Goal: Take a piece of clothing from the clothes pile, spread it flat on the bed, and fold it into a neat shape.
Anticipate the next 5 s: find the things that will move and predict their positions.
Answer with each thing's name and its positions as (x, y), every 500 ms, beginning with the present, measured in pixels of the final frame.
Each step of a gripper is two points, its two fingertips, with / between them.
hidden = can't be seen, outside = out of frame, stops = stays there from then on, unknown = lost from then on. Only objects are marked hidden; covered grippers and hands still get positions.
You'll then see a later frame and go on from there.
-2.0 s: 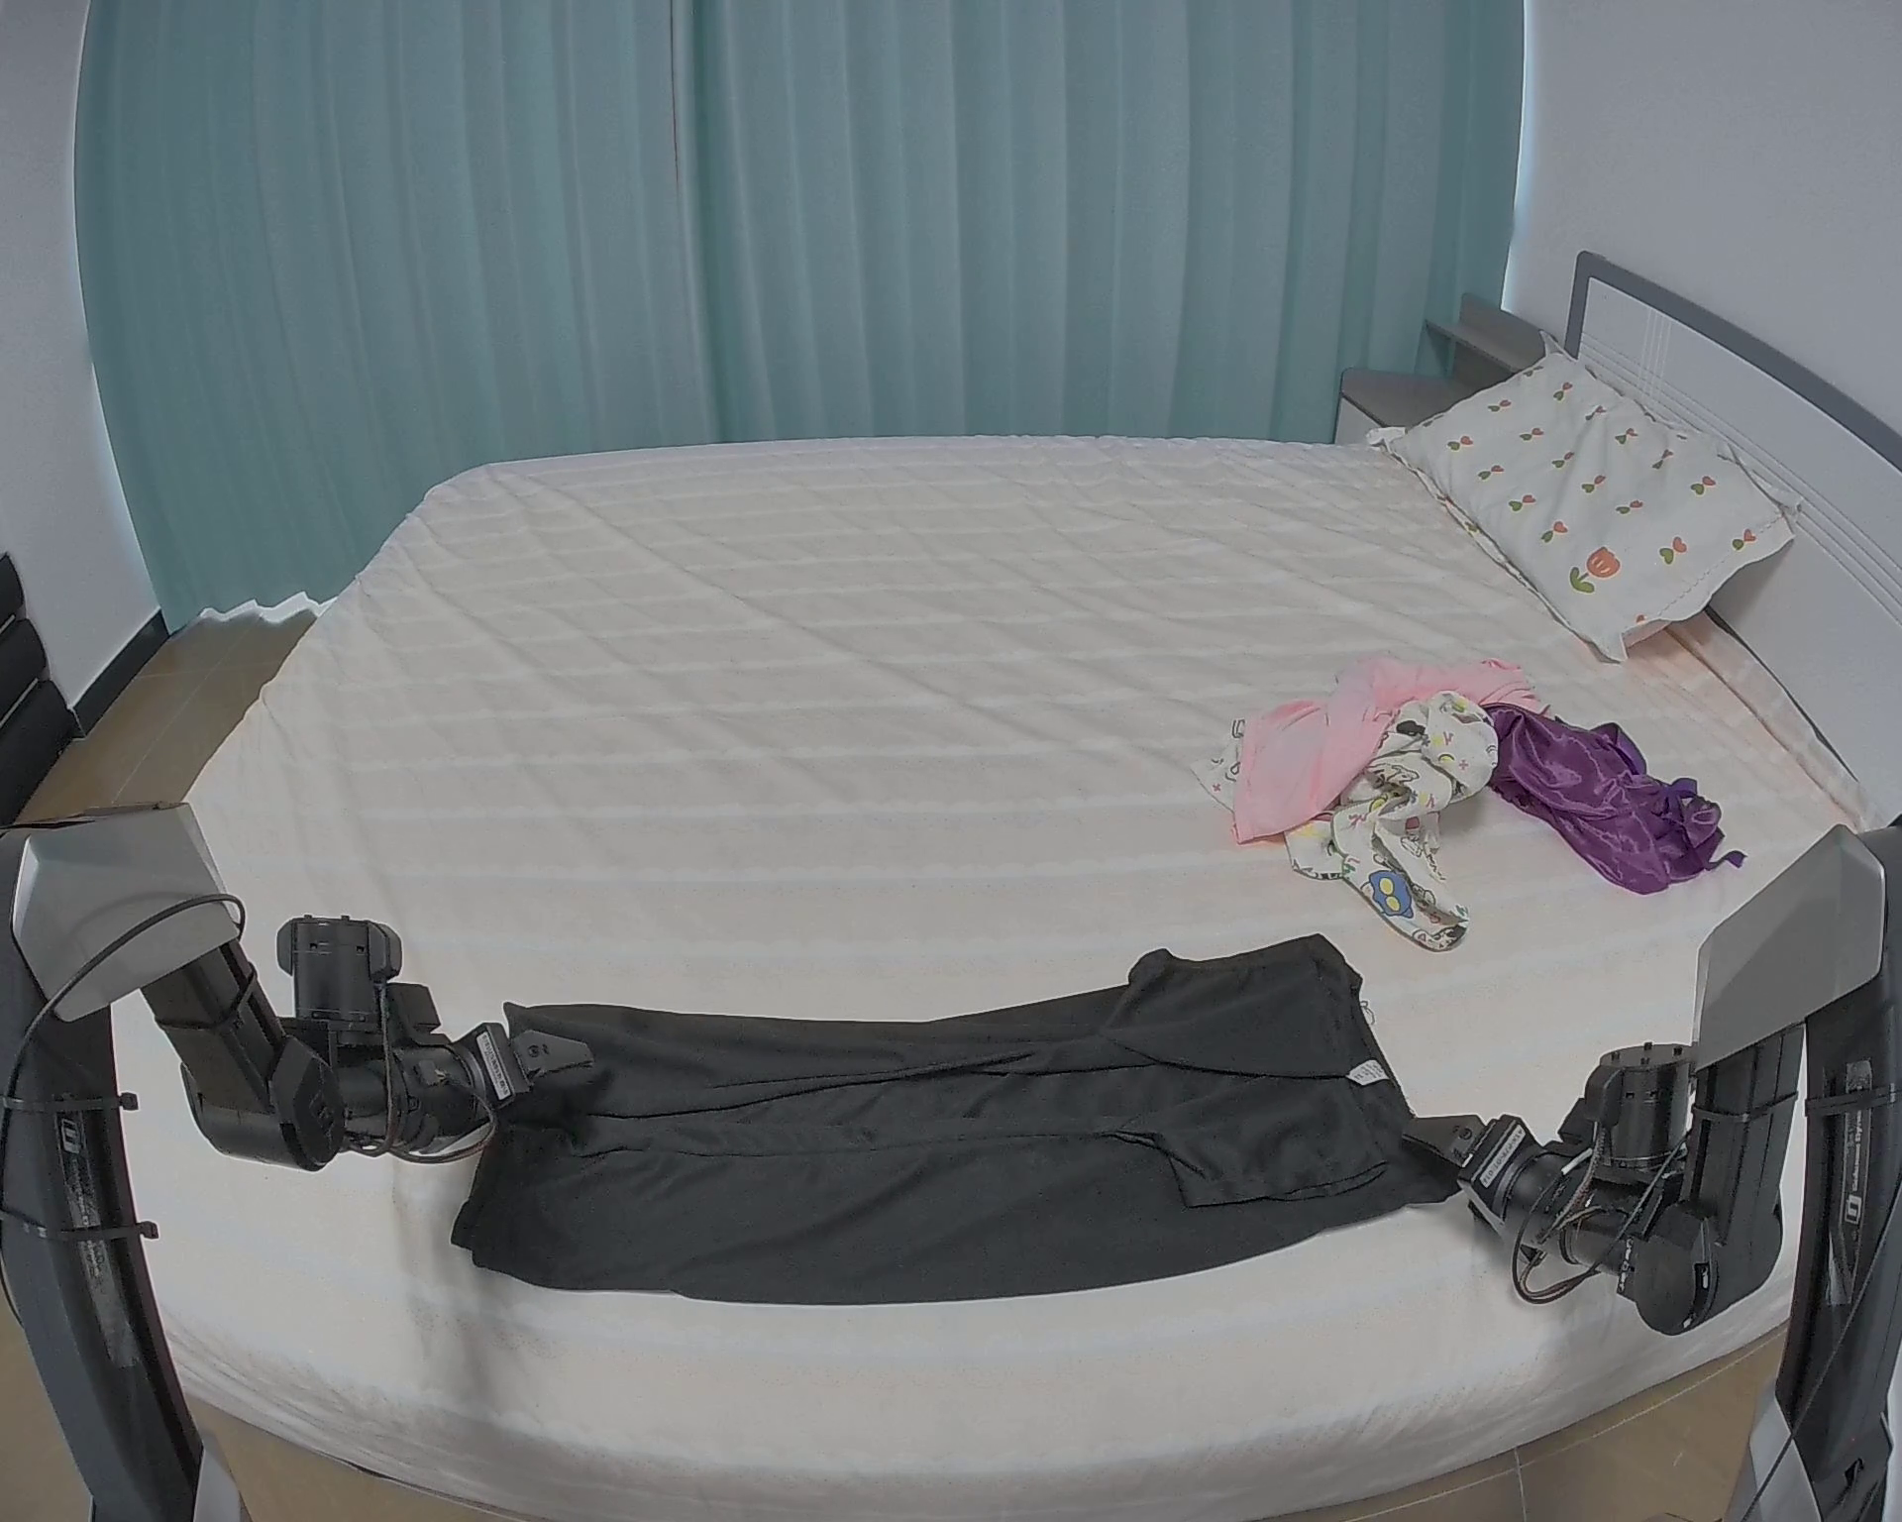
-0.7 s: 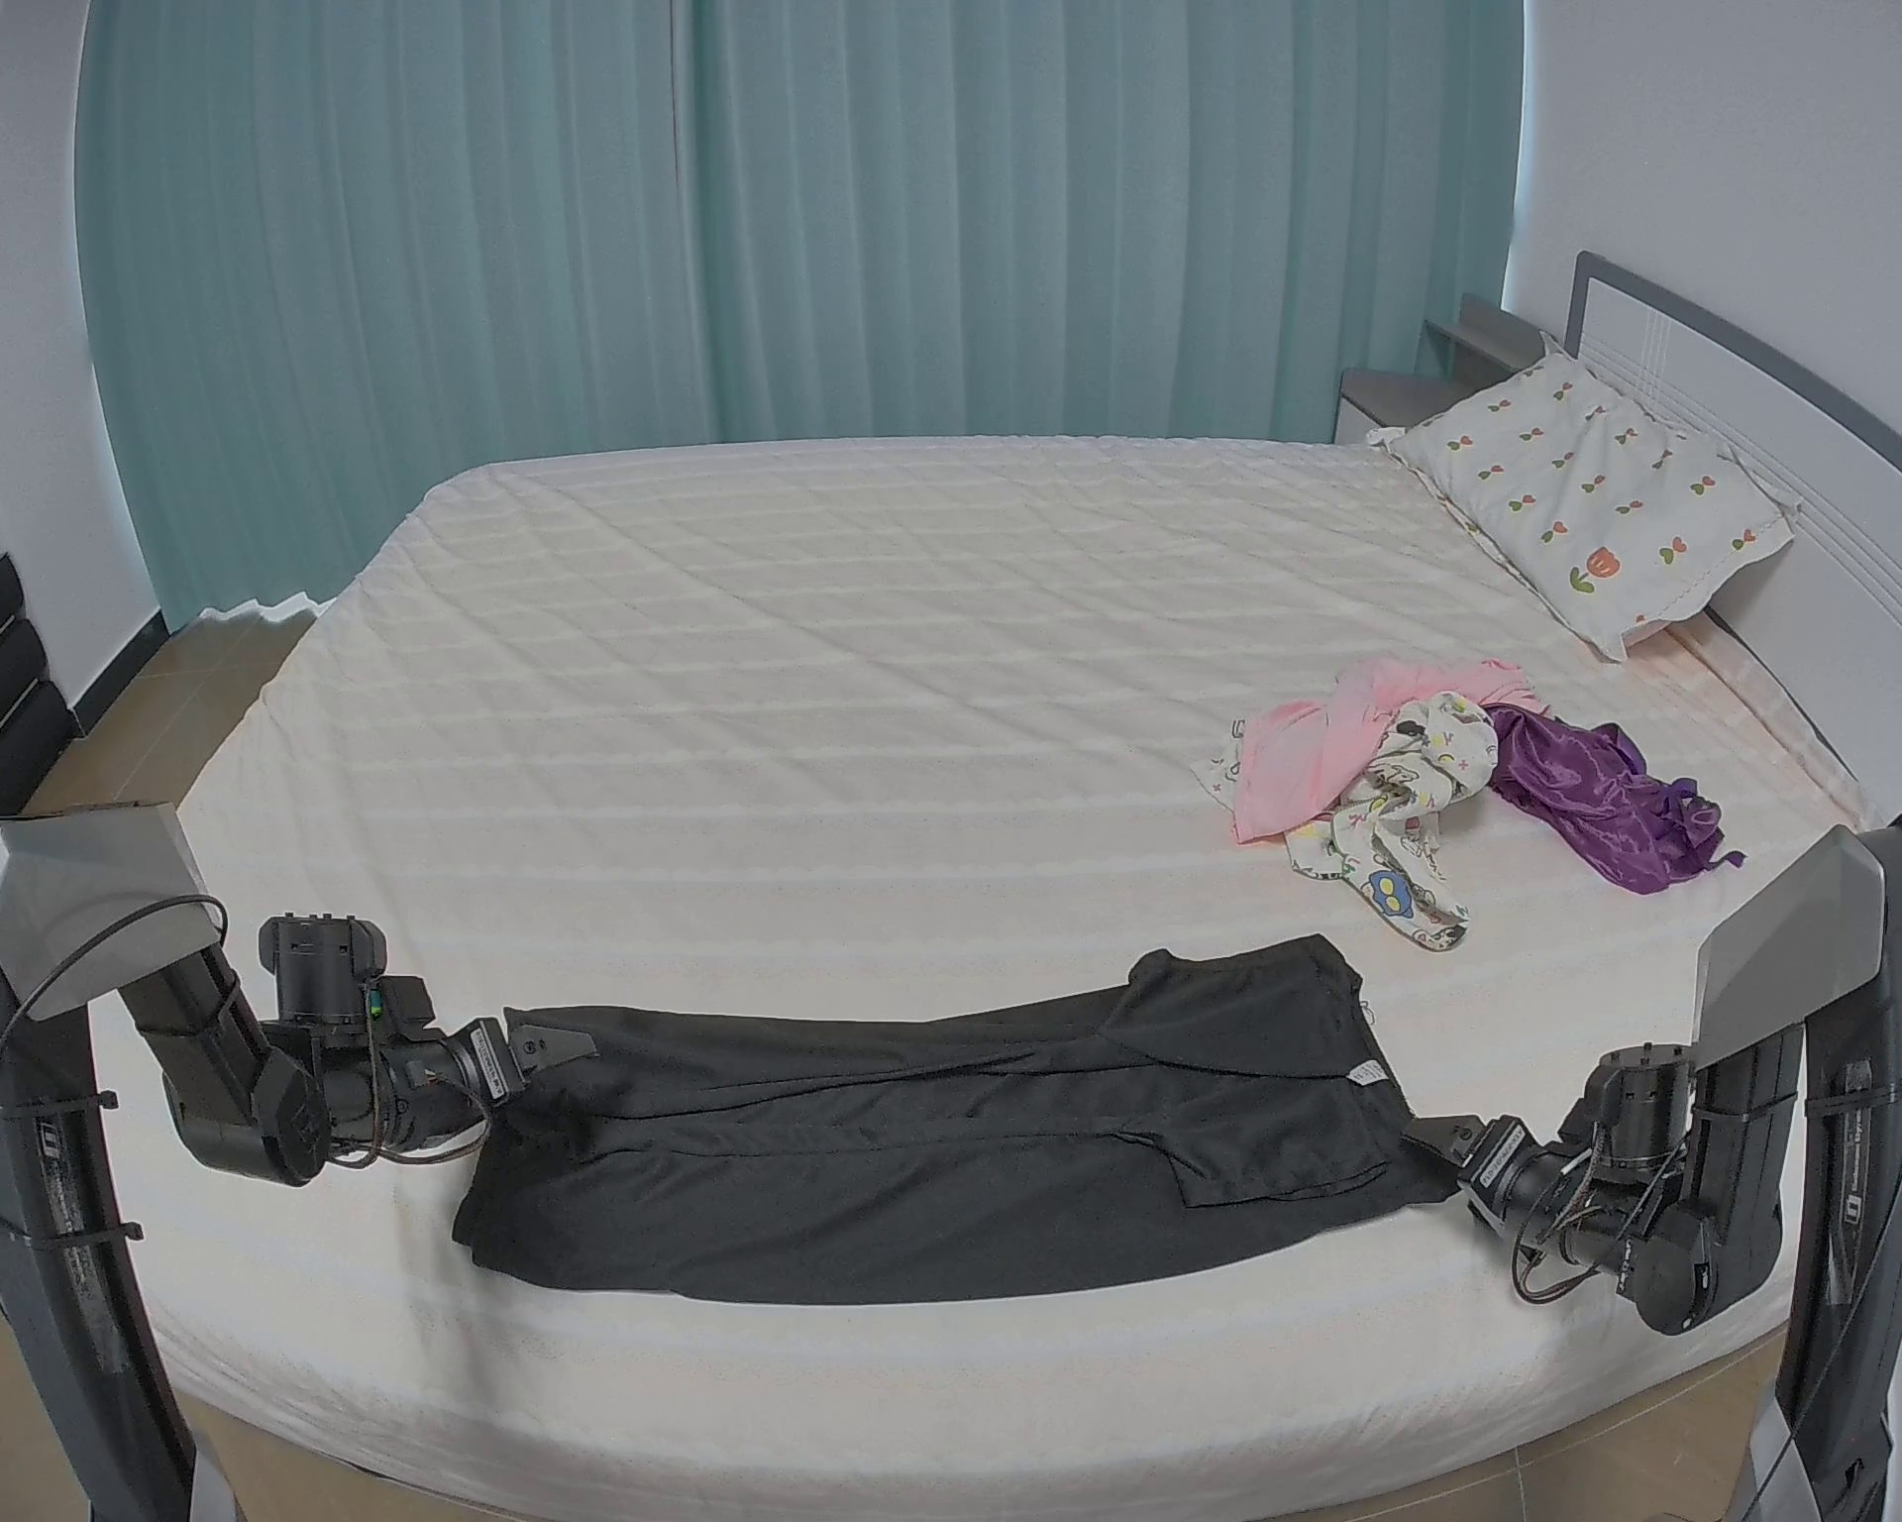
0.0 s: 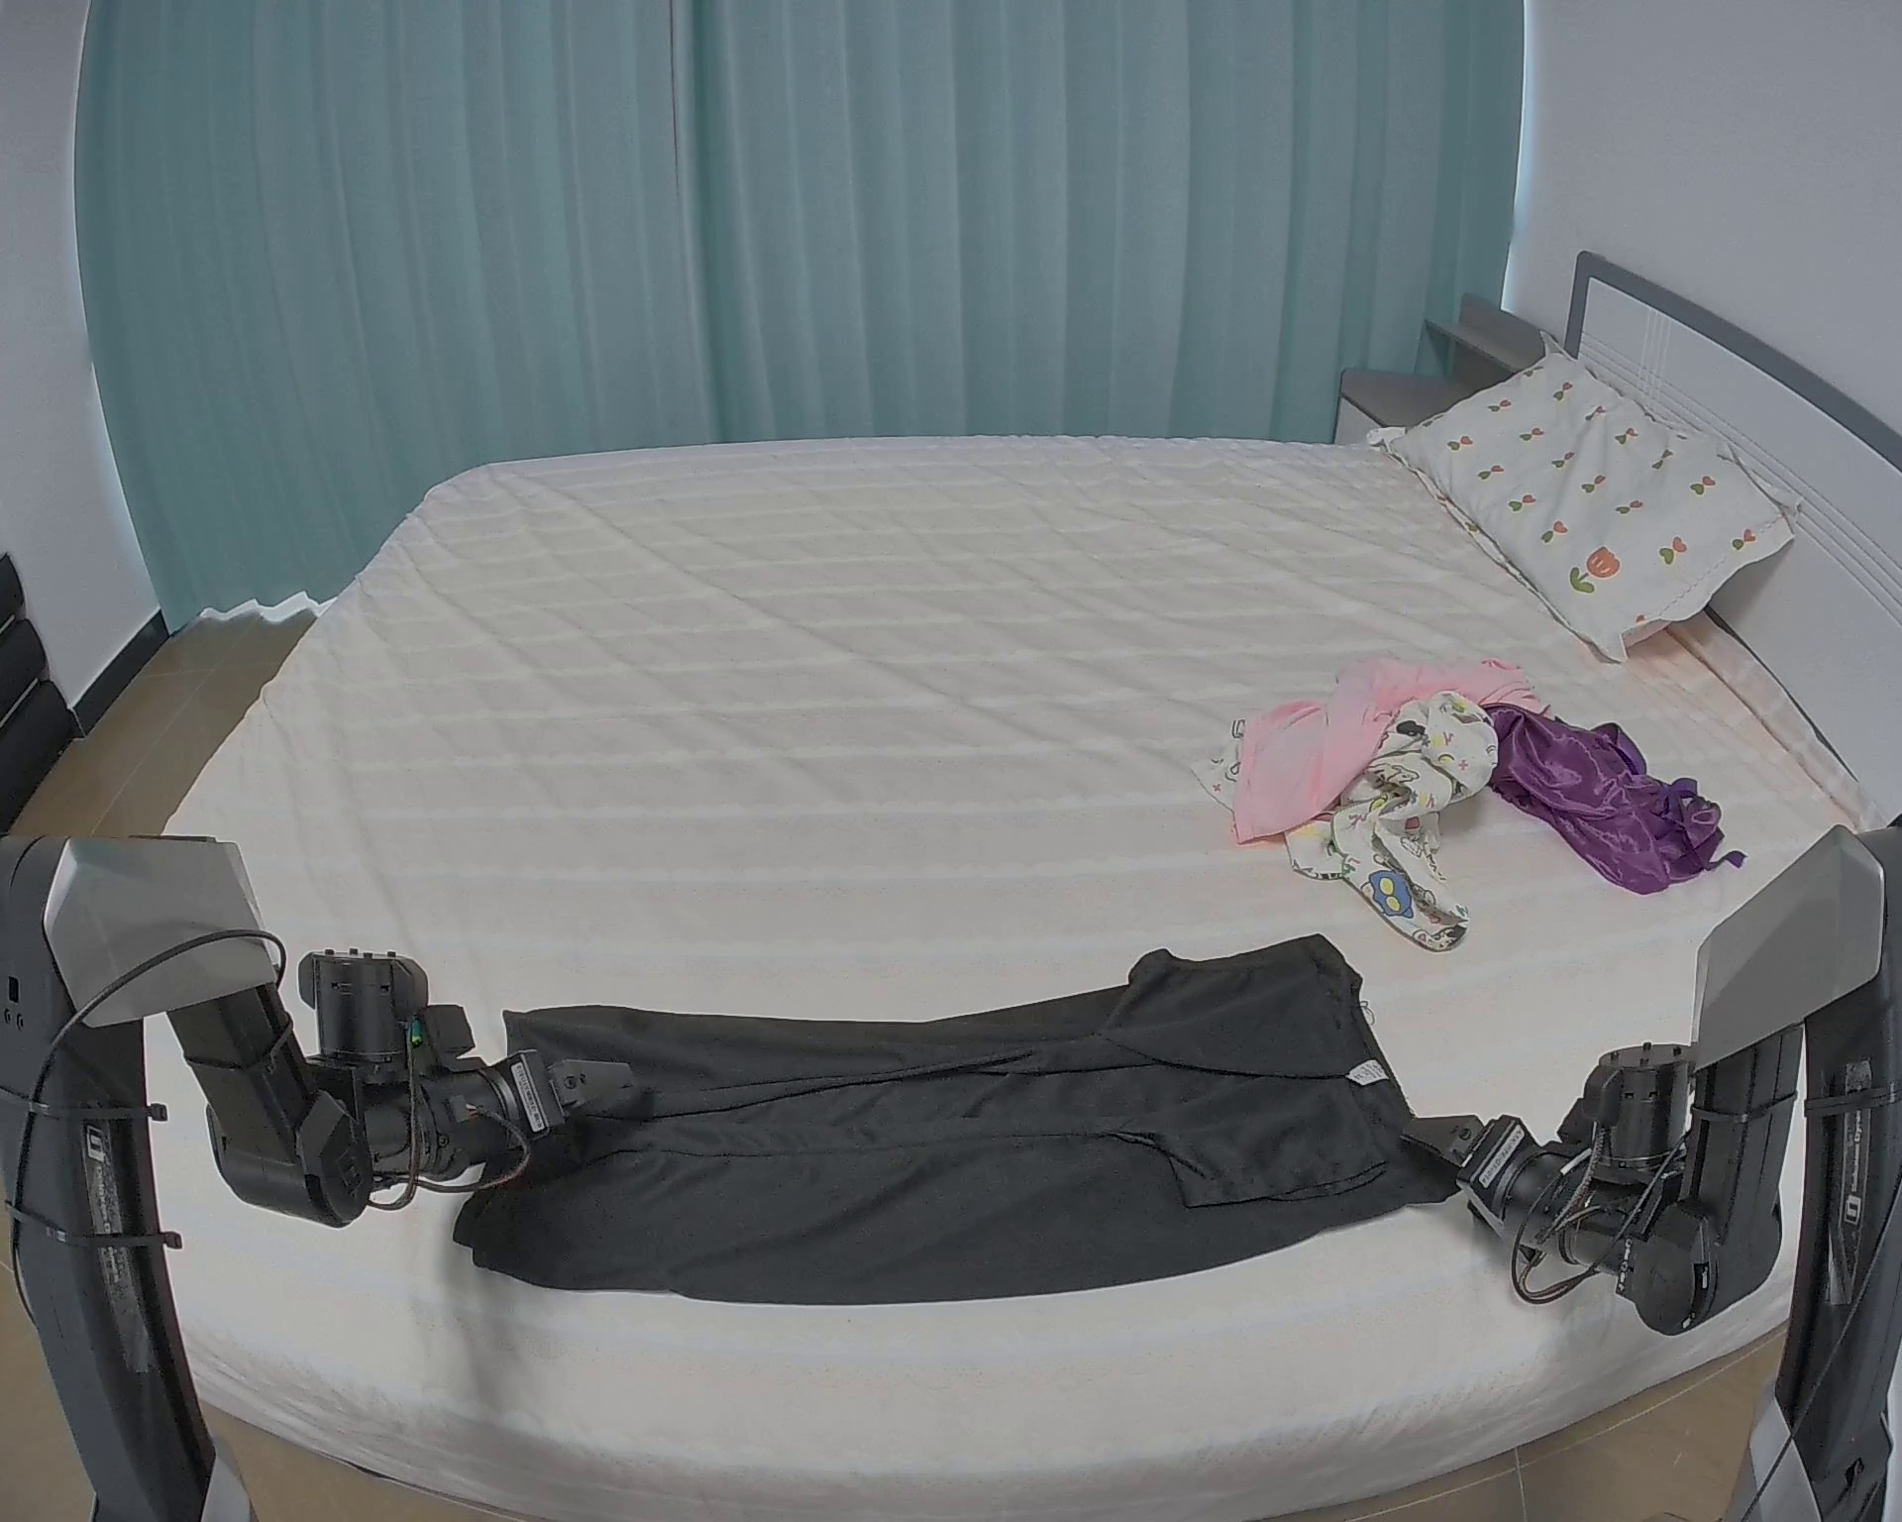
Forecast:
black garment: (966, 1145) (966, 1145) (933, 1138) (874, 1134) (876, 1138) (866, 1136) (778, 1139) (729, 1144) stops
robot's left gripper: (542, 1113)/(628, 1075) (560, 1101)/(566, 1098) (471, 1066)/(477, 1062) (396, 1030)/(401, 1024) (489, 1019)/(496, 1013) (645, 1022)/(654, 1015) (764, 1029)/(774, 1022) (831, 1033)/(842, 1027) (824, 1063)/(941, 975) (833, 1004)/(943, 880) (715, 1128)/(816, 1007)

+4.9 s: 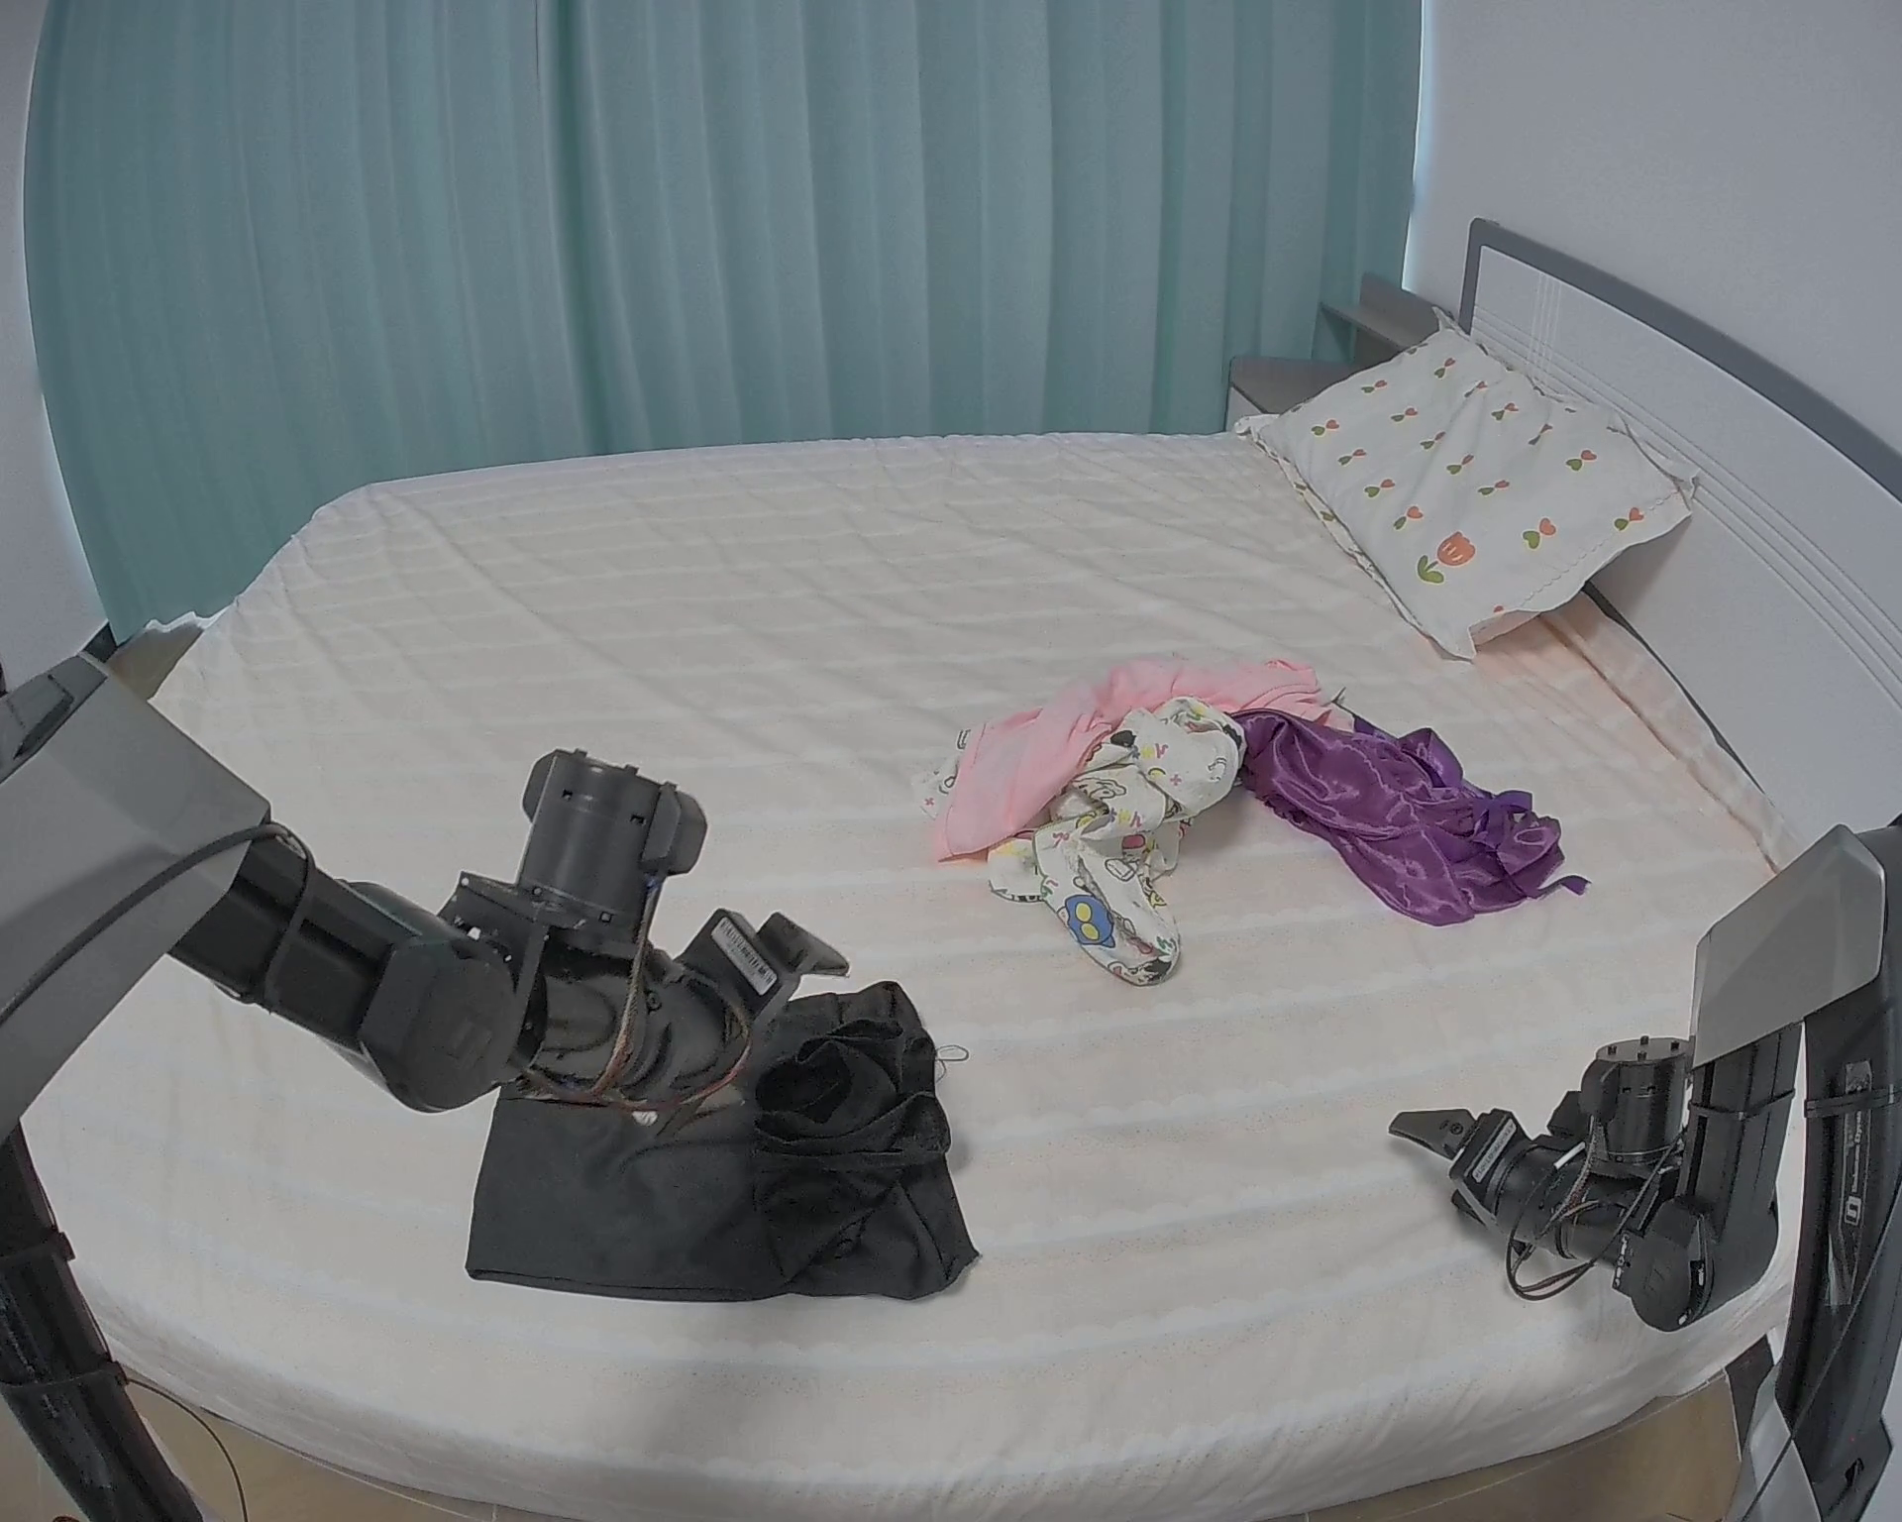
black garment: (722, 1153) (731, 1112) (746, 1109) (868, 1112) (1007, 1112) (1098, 1113) (1117, 1117) (1133, 1121) stops
robot's left gripper: (737, 1088)/(840, 967) (676, 1134)/(755, 1002) (624, 1129)/(688, 994) (592, 1130)/(651, 1001) stops
robot's right gripper: (1402, 1124)/(1460, 1198) (1399, 1128)/(1458, 1201) (1399, 1127)/(1458, 1200) (1403, 1116)/(1460, 1190) (1326, 1103)/(1397, 1172) (1145, 1085)/(1236, 1144) (1116, 1065)/(1208, 1124) (1251, 1079)/(1341, 1142) (1300, 1017)/(1385, 1089) (1187, 1039)/(1280, 1102) (1208, 916)/(1289, 990)

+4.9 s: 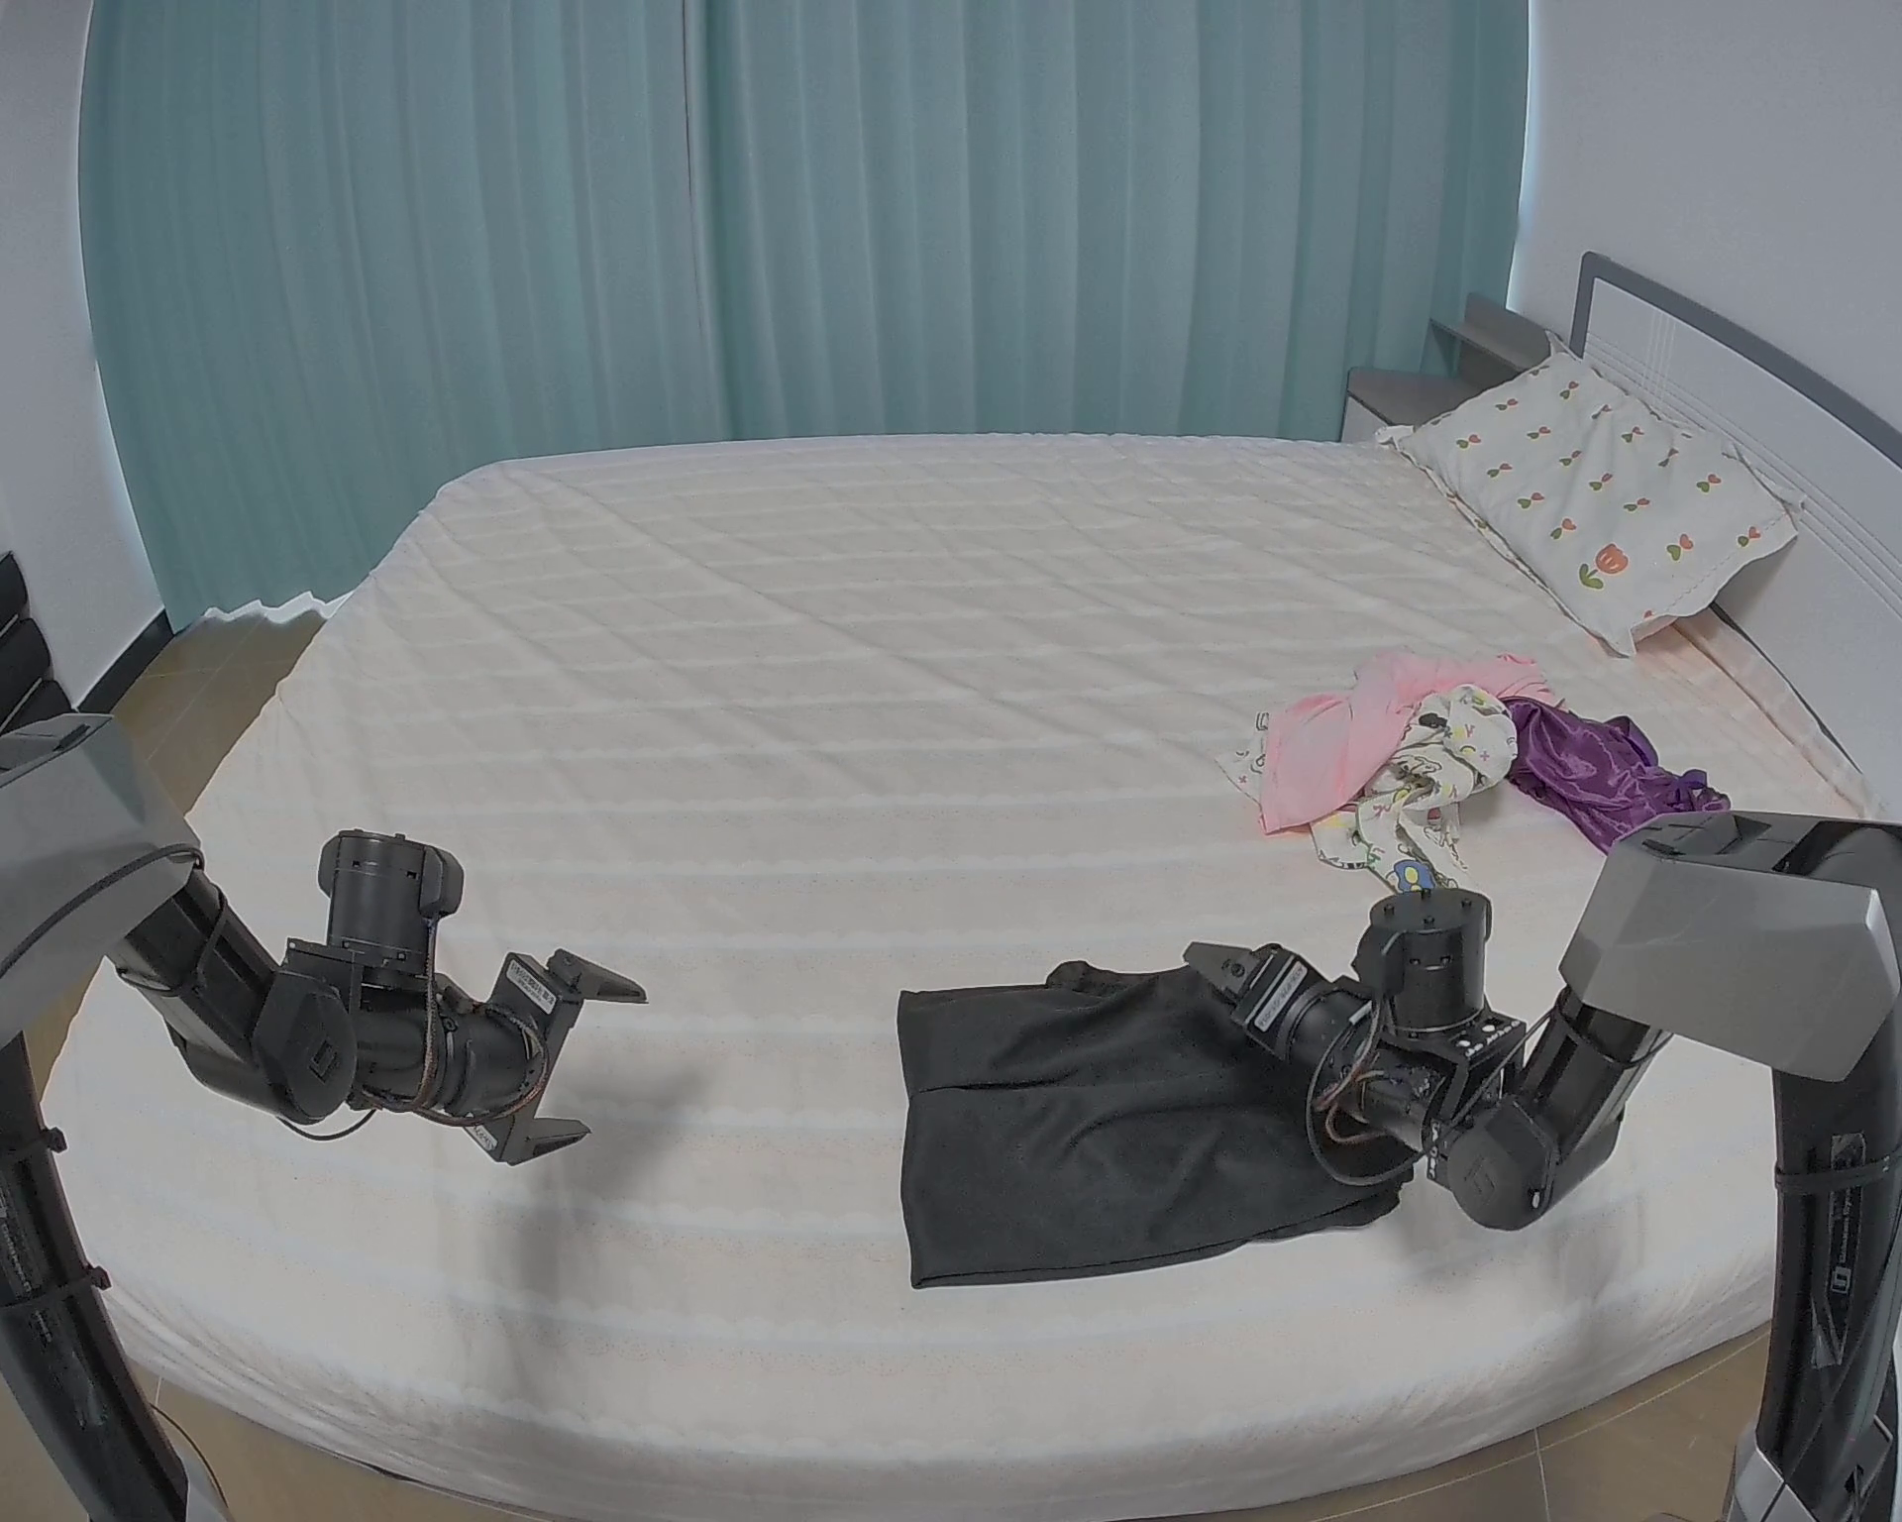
black garment: (1144, 1121) (1145, 1120) (1146, 1119) (1147, 1118) (1147, 1118) (1147, 1118) (1150, 1116) (1154, 1113) (1154, 1103) (1150, 1080) (1147, 1061)
robot's right gripper: (1200, 950)/(1284, 1021) (1285, 891)/(1354, 966) (1275, 923)/(1346, 969) (1339, 928)/(1343, 931) (1311, 914)/(1359, 961) (1264, 900)/(1326, 955) (1317, 923)/(1320, 926) (1329, 916)/(1332, 920) (1324, 900)/(1380, 968) (1358, 1007)/(1420, 1065) (1351, 1053)/(1414, 1104)

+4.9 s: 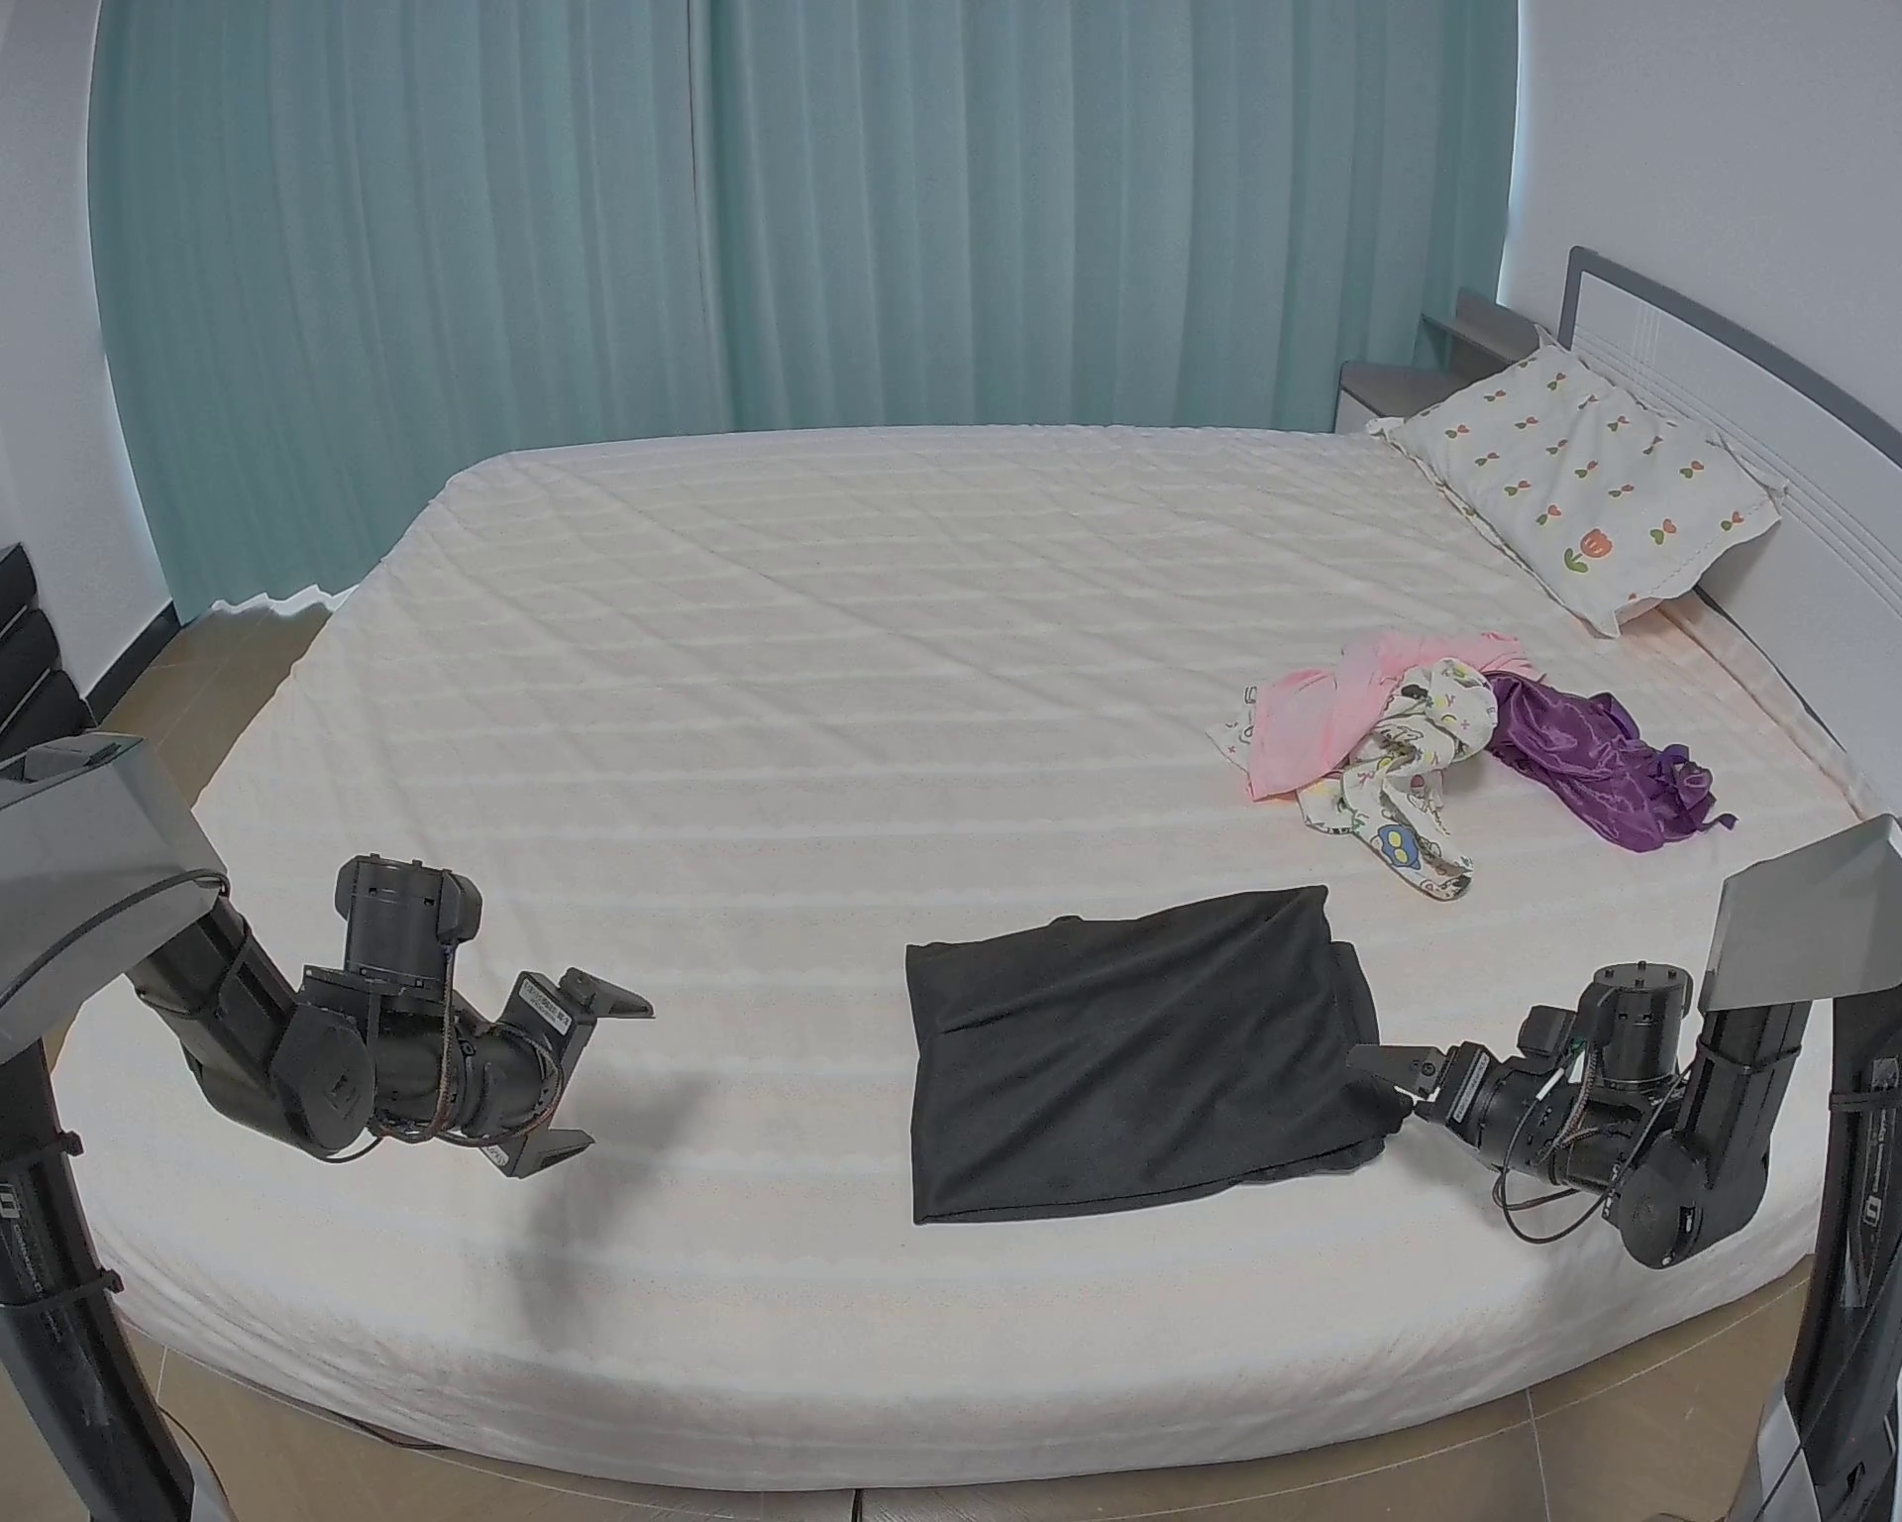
black garment: (1147, 1061) (1149, 1058) (1152, 1056) (1163, 1058) (1165, 1058) (1166, 1068) (1169, 1089) stops
robot's right gripper: (1356, 1053)/(1419, 1104) (1380, 1107)/(1384, 1111) (1404, 1130)/(1408, 1133) (1419, 1144)/(1422, 1146) (1389, 1079)/(1456, 1122) (1366, 953)/(1421, 1014) (1312, 908)/(1368, 971) (1343, 936)/(1345, 939) (1373, 914)/(1375, 918) (1370, 906)/(1392, 938) (1395, 880)/(1443, 955)

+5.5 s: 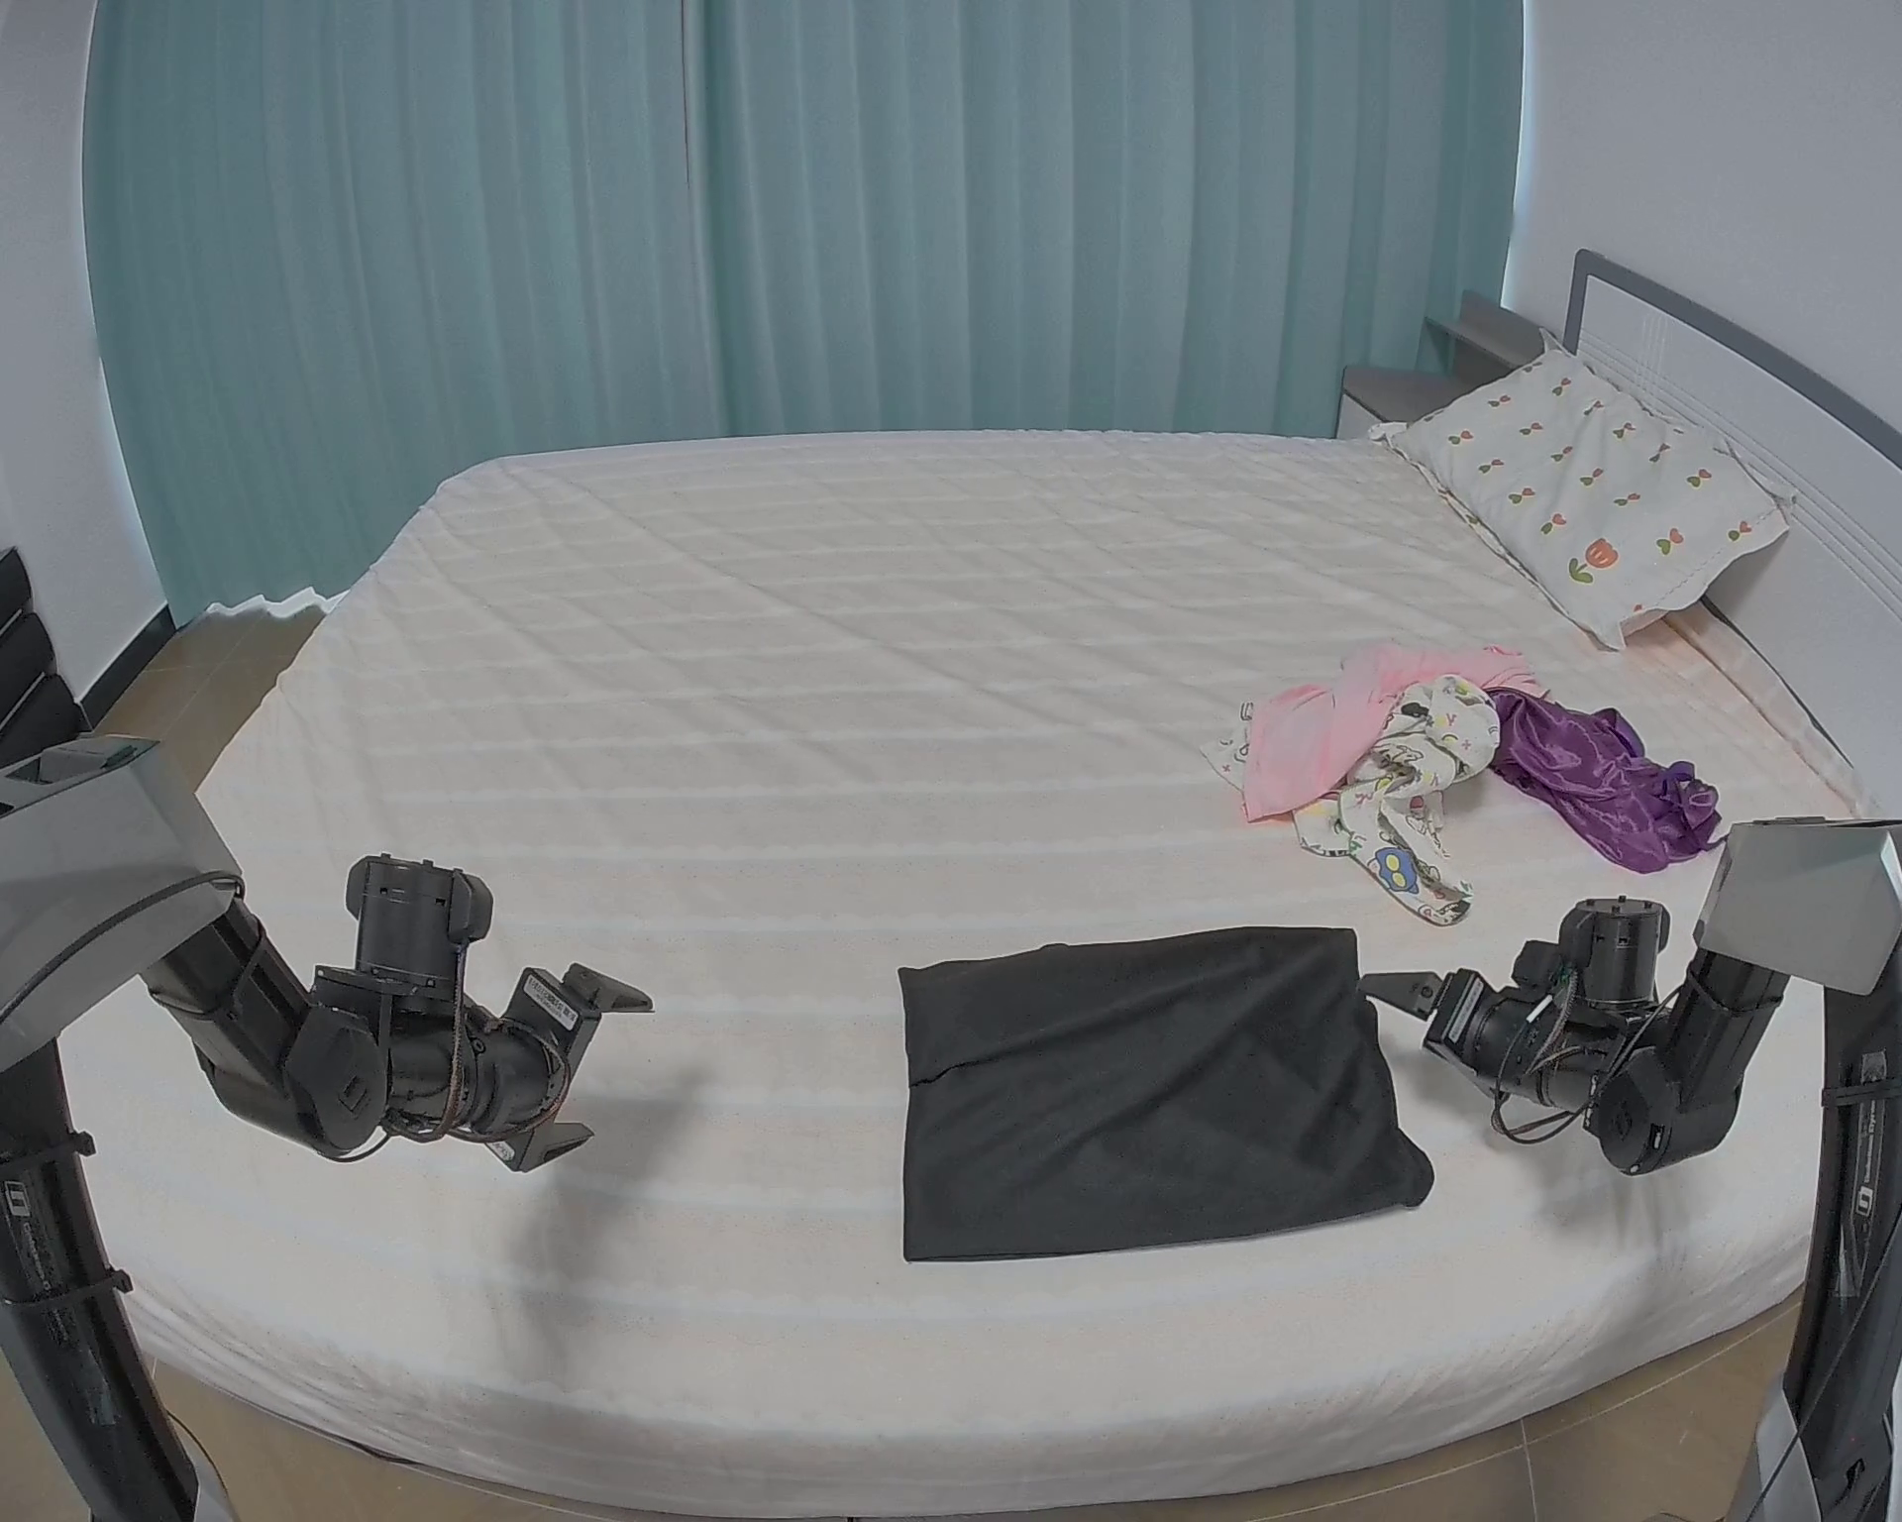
black garment: (1156, 1097) (1138, 1100) (1138, 1100) (1137, 1100) (1136, 1100) (1131, 1100) (1160, 1100) (1192, 1094) (1216, 1094) (1216, 1100) (1211, 1110)
robot's right gripper: (1363, 981)/(1425, 1037) (1309, 1034)/(1380, 1069) (1214, 1068)/(1294, 1082) (1171, 1063)/(1254, 1066) (1172, 1077)/(1255, 1081) (1208, 1059)/(1216, 1062) (1265, 1045)/(1272, 1049) (1303, 1034)/(1308, 1038) (1345, 1033)/(1351, 1039) stops

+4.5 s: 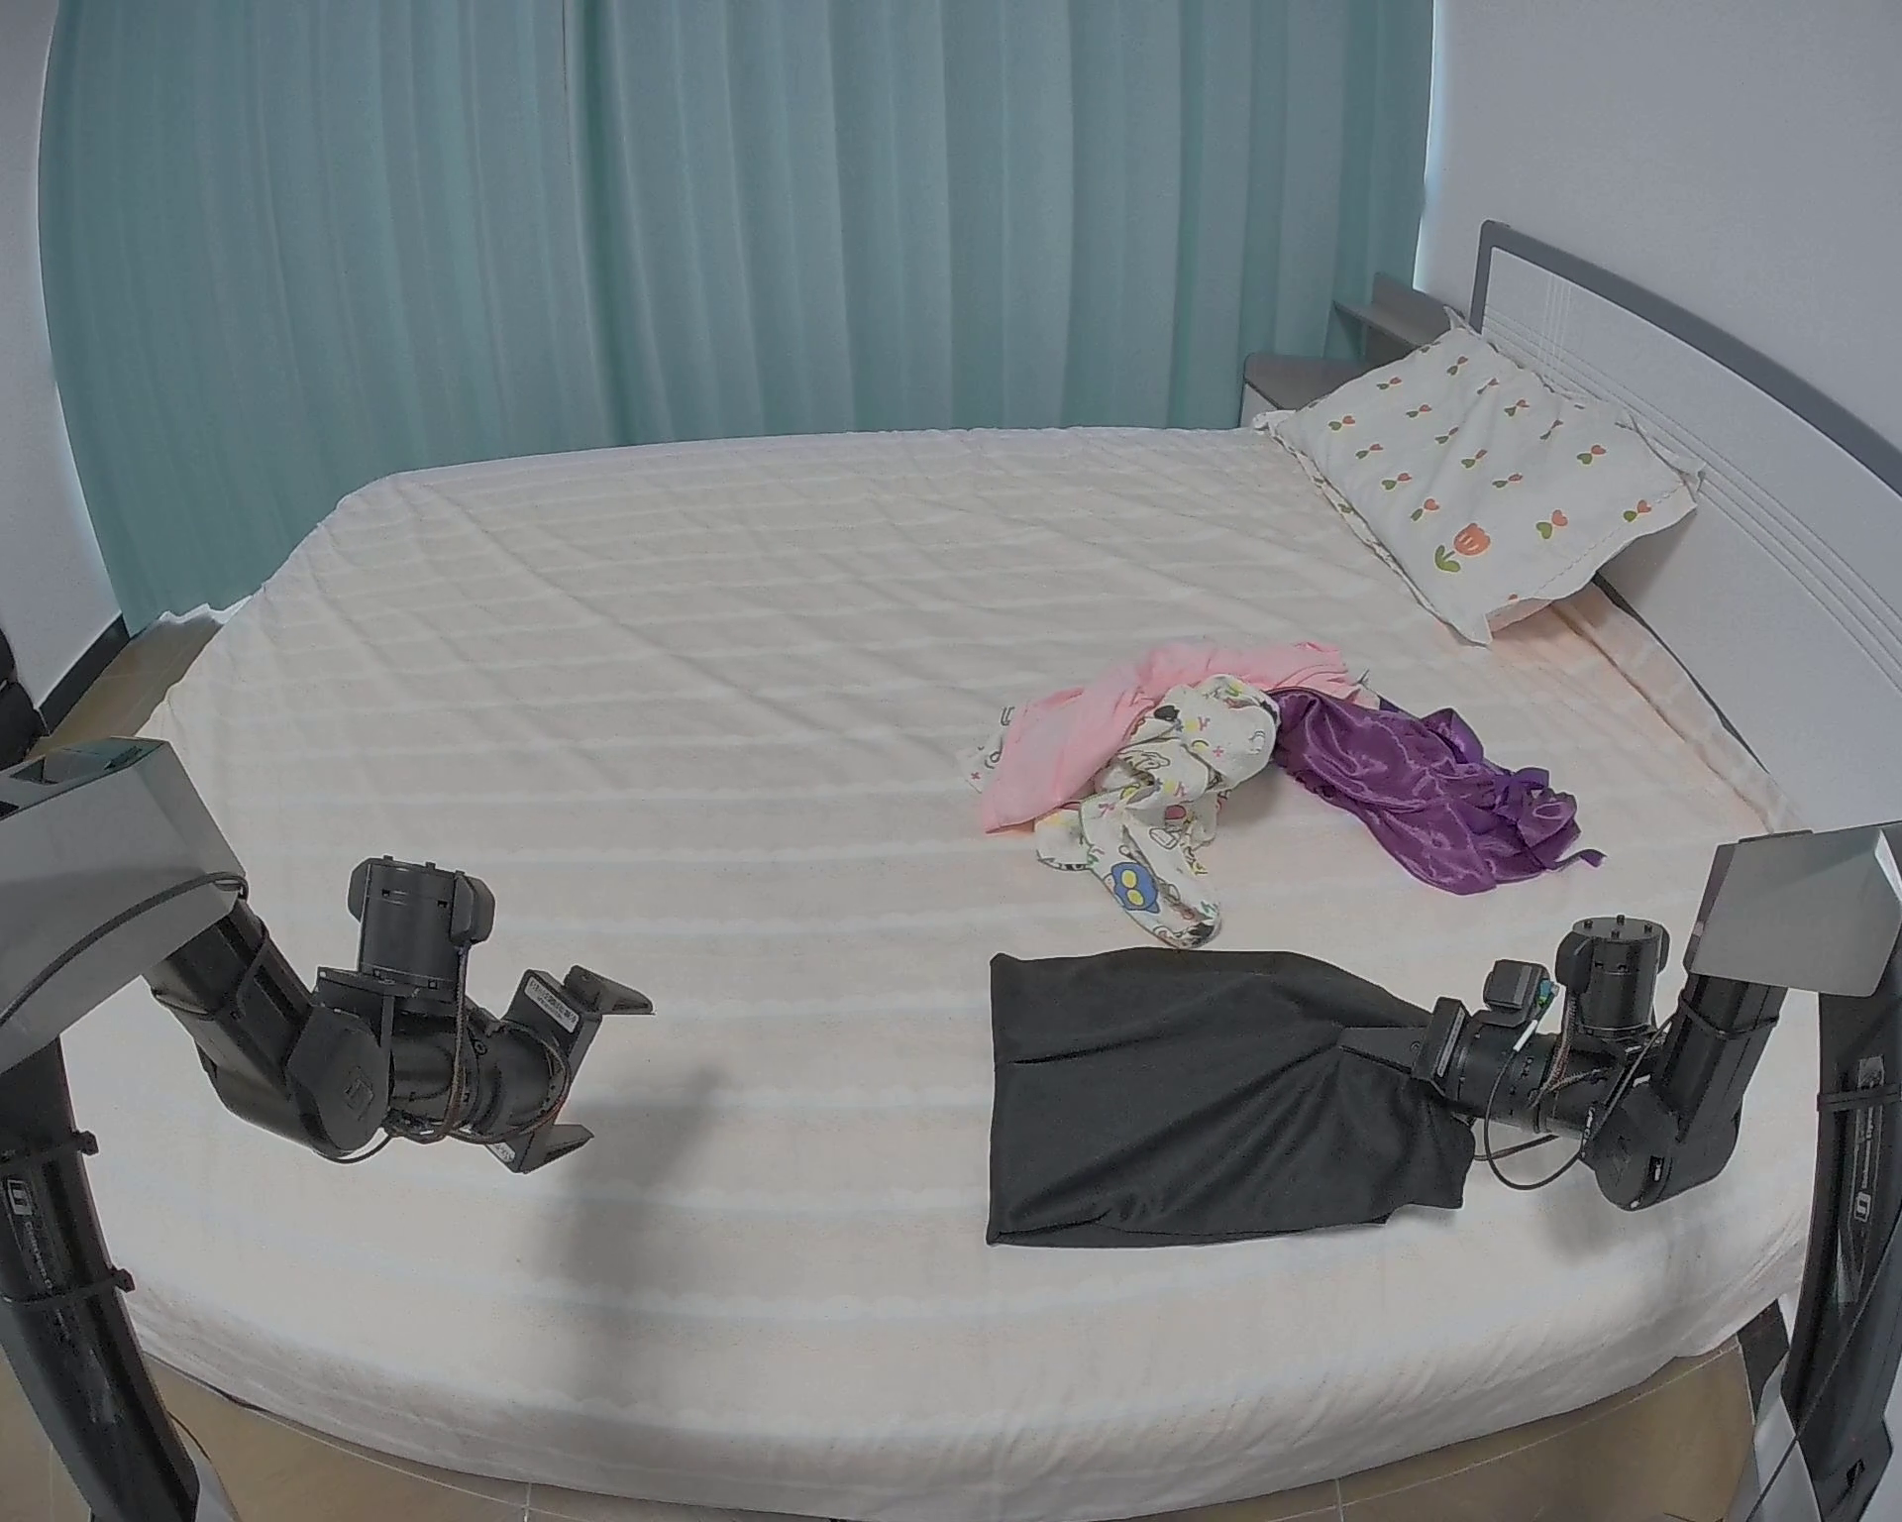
robot's right gripper: (1350, 1034)/(1356, 1039) (1352, 1030)/(1357, 1036) (1339, 993)/(1388, 1042) (1380, 981)/(1426, 1040) (1422, 998)/(1470, 1068) (1415, 974)/(1465, 1042) (1416, 1009)/(1420, 1013) (1439, 969)/(1442, 973) (1434, 948)/(1485, 1012) (1440, 1082)/(1498, 1117) (1461, 1152)/(1476, 1158)

